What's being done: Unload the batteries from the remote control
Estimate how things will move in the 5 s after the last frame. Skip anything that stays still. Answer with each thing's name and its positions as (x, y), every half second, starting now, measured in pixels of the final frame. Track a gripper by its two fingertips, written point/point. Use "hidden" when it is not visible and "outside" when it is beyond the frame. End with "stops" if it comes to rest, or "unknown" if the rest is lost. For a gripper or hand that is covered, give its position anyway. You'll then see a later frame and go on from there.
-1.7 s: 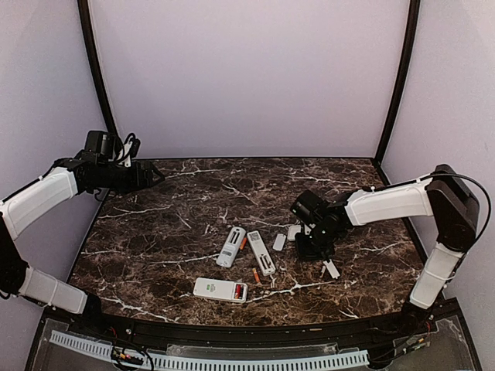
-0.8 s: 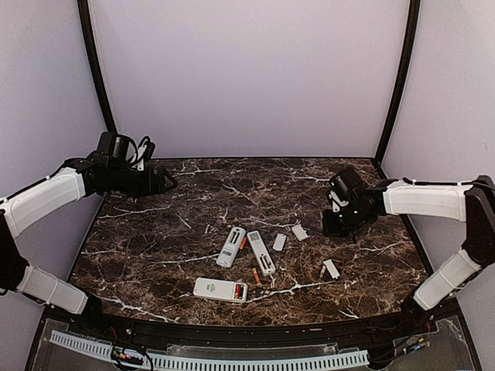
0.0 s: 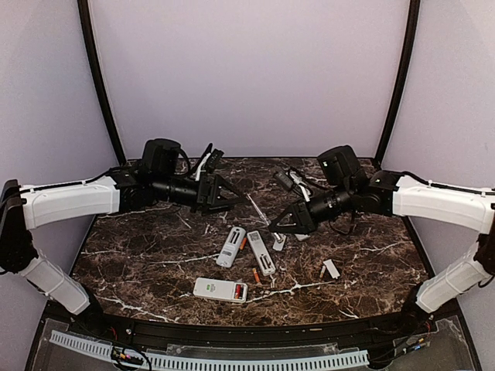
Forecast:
clear-handled screwdriver: (265, 218) (262, 218) (261, 219) (260, 217) (256, 205) (252, 201) (251, 201) (251, 200) (251, 199) (250, 198) (255, 207)
robot's left gripper: (234, 206)/(244, 199) (247, 203)/(249, 200) (249, 201)/(249, 200) (249, 202)/(249, 202) (240, 194)/(241, 193) (233, 188)/(233, 187) (232, 193)/(233, 191) (234, 190)/(234, 188) (234, 190)/(234, 188) (234, 189)/(234, 188) (214, 222)/(227, 208)
robot's right gripper: (270, 229)/(271, 228) (263, 228)/(263, 227) (265, 226)/(265, 225) (265, 226)/(266, 225) (270, 214)/(278, 209) (260, 208)/(266, 205) (255, 203)/(260, 201) (251, 207)/(257, 204) (252, 205)/(255, 204) (252, 203)/(253, 203) (265, 211)/(267, 210)

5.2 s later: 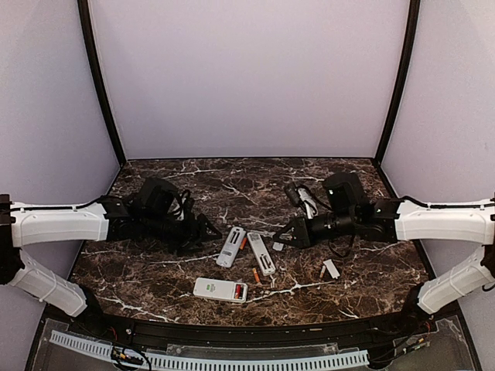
clear-handled screwdriver: (269, 235) (261, 279) (261, 281) (262, 284) (261, 293) (261, 297) (260, 297) (259, 298) (258, 298) (256, 296) (255, 294)
red battery: (237, 291) (237, 291) (240, 294) (234, 302) (234, 302) (233, 303) (232, 303) (231, 304) (229, 305) stops
black battery: (241, 292) (241, 292) (244, 294) (235, 306) (235, 306) (234, 307) (233, 307) (231, 308) (229, 309) stops
robot's left gripper: (204, 248)/(221, 237) (196, 294)/(215, 284) (200, 298)/(218, 287) (213, 282)/(226, 275) (215, 288)/(225, 284) (217, 289)/(223, 286) stops
robot's right gripper: (274, 238)/(276, 238) (278, 279)/(279, 278) (276, 281)/(278, 280) (275, 283)/(277, 283) (273, 292)/(275, 292) (273, 296)/(275, 296) (270, 297)/(272, 297) (269, 297)/(271, 297) (265, 298)/(267, 298) (256, 291)/(258, 291) (264, 293)/(266, 294)

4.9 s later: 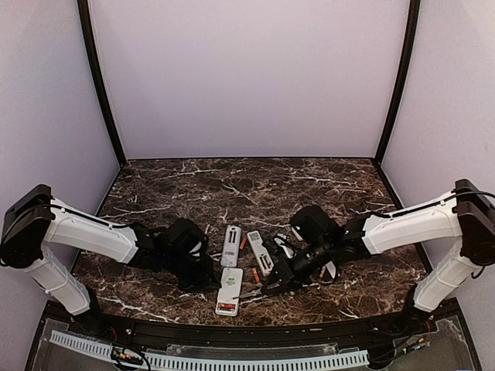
clear-handled screwdriver: (254, 294) (255, 296) (255, 299) (243, 298) (242, 296) (244, 293) (247, 295) (250, 300) (248, 298) (238, 294) (246, 294)
red battery: (227, 305) (227, 305) (227, 305) (225, 305) (225, 305) (225, 305) (225, 305) (224, 305) (219, 303) (200, 300) (188, 295)
robot's right gripper: (263, 293)/(265, 293) (264, 294)/(266, 294) (261, 299)/(263, 299) (253, 297)/(255, 297) (248, 296)/(250, 296) (247, 293)/(249, 293) (262, 300)/(264, 300) (262, 300)/(264, 300) (255, 298)/(257, 298) (246, 293)/(248, 293) (254, 293)/(256, 292)

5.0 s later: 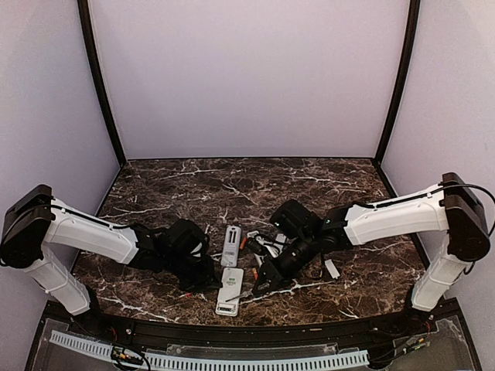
clear-handled screwdriver: (246, 294) (249, 299) (247, 299) (248, 299) (249, 299) (249, 299) (246, 300) (244, 300) (240, 300) (243, 288) (276, 262)
black battery: (226, 309) (227, 309) (227, 310) (227, 310) (226, 310) (226, 310) (223, 309) (222, 309) (200, 317) stops
robot's left gripper: (220, 287)/(222, 286) (222, 287)/(226, 286) (223, 286)/(227, 285) (224, 285)/(227, 284) (225, 285)/(228, 284) (226, 284)/(229, 283) (227, 284)/(229, 283) (227, 284)/(230, 283) (228, 284)/(230, 283) (222, 287)/(235, 283) (192, 241)/(210, 235)
robot's right gripper: (255, 293)/(257, 293) (257, 297)/(259, 296) (253, 296)/(255, 295) (256, 296)/(258, 296) (256, 298)/(258, 297) (255, 299)/(257, 298) (253, 299)/(255, 299) (253, 299)/(254, 299) (251, 298)/(252, 298) (253, 286)/(254, 286) (290, 258)/(291, 259)

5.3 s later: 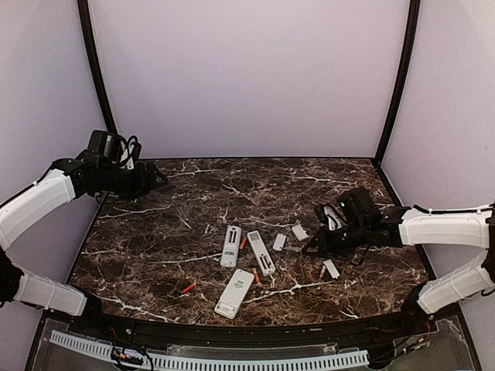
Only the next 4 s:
robot's left gripper: (150, 191)/(168, 182) (127, 193)/(147, 187) (122, 190)/(143, 185) (122, 191)/(143, 185) (123, 187)/(144, 178) (121, 192)/(143, 182) (97, 204)/(121, 194) (105, 194)/(130, 189) (112, 190)/(138, 188)
robot's right gripper: (303, 252)/(305, 252) (300, 258)/(304, 258) (296, 261)/(312, 264) (301, 260)/(322, 260) (301, 254)/(325, 244) (305, 225)/(331, 221) (363, 183)/(385, 189) (364, 183)/(387, 184) (364, 183)/(388, 181)

